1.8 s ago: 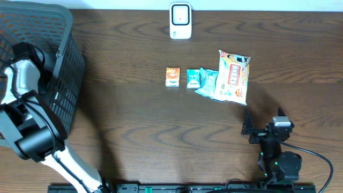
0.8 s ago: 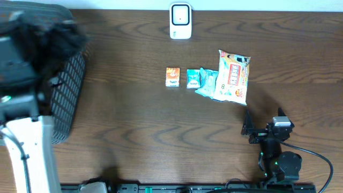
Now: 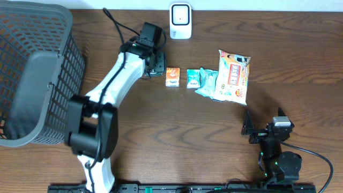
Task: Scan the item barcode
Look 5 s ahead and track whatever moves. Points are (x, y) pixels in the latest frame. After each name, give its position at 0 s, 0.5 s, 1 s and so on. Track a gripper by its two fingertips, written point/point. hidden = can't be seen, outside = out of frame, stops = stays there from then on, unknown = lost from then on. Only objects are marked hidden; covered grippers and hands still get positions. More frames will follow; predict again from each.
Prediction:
small dark green box: (155, 69) (150, 77) stops
robot's left gripper: (145, 66)/(160, 66) (141, 68)/(160, 68) (112, 48)/(144, 46) (92, 83)/(127, 82) (92, 86)/(126, 85) stops
robot's right gripper: (247, 110)/(276, 108) (247, 110)/(276, 108) (247, 110)/(276, 108) (247, 110)/(276, 108) (248, 108)/(278, 107) (253, 106)/(283, 106) (285, 118)/(320, 112) (294, 68)/outside (254, 40)/(286, 29) (231, 72)/(254, 65) (239, 65)/(262, 66)

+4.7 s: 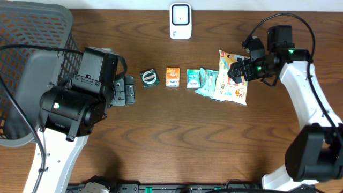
large yellow snack bag: (232, 77) (232, 77) (232, 77) (232, 77) (230, 76) (256, 75) (272, 75) stops
robot's right gripper: (229, 73)/(252, 68) (241, 64)/(262, 66) (241, 66)/(262, 70) (235, 71)/(254, 75) (233, 75)/(233, 75) (254, 65)/(254, 65) (268, 69)/(269, 69) (255, 72)/(280, 75) (260, 69)/(284, 77) (279, 69)/(299, 79) (269, 76)/(279, 81)

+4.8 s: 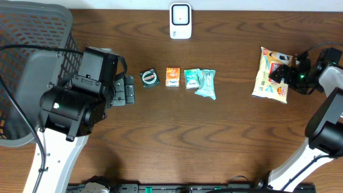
large yellow snack bag: (272, 75) (269, 73) (284, 64) (278, 74) (257, 78) (253, 75) (256, 72) (276, 72) (274, 74) (265, 74) (261, 76)
robot's right gripper: (271, 75)/(288, 84) (269, 77)/(269, 77) (287, 67)/(287, 67) (276, 78)/(276, 78) (253, 82)/(257, 82) (230, 76)/(230, 76) (258, 72)/(258, 72) (276, 73)/(276, 73) (278, 81)/(279, 80) (231, 80)/(236, 79) (227, 58)/(245, 58)

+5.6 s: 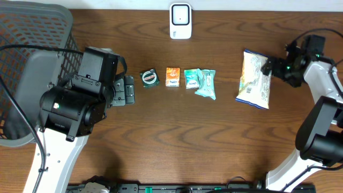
large yellow snack bag: (255, 79) (254, 80) (240, 77) (223, 59) (210, 33) (195, 33) (192, 34) stops
robot's right gripper: (263, 68)/(284, 77) (257, 77)/(267, 81) (243, 79)/(243, 79) (228, 48)/(228, 48) (213, 30)/(214, 30) (199, 30)/(200, 30) (196, 31)/(197, 31) stops

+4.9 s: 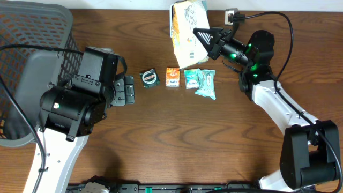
large yellow snack bag: (190, 34) (190, 34) (190, 34) (197, 43) (229, 60) (259, 65) (261, 76) (245, 78) (232, 79) stops
robot's right gripper: (195, 30)/(195, 30) (195, 31)/(195, 30) (195, 33)/(195, 33) (202, 44)/(203, 44) (237, 53)/(238, 53) (269, 70)/(270, 70) (251, 76)/(260, 71) (225, 71)/(231, 69) (216, 66)/(229, 63) (211, 74)/(232, 67) (221, 74)/(227, 73)

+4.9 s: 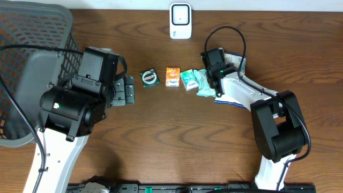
large yellow snack bag: (232, 79) (234, 80) (235, 81) (236, 81) (239, 78) (232, 72) (231, 70) (236, 78) (240, 73) (243, 74) (244, 80)
robot's right gripper: (219, 75)/(230, 72) (227, 76)/(227, 76) (224, 65)/(239, 64) (224, 76)/(248, 74) (236, 74)/(237, 74) (224, 66)/(225, 66) (225, 66)/(225, 66) (241, 74)/(244, 76) (247, 72)/(247, 72) (239, 55)/(239, 55) (234, 80)/(234, 80)

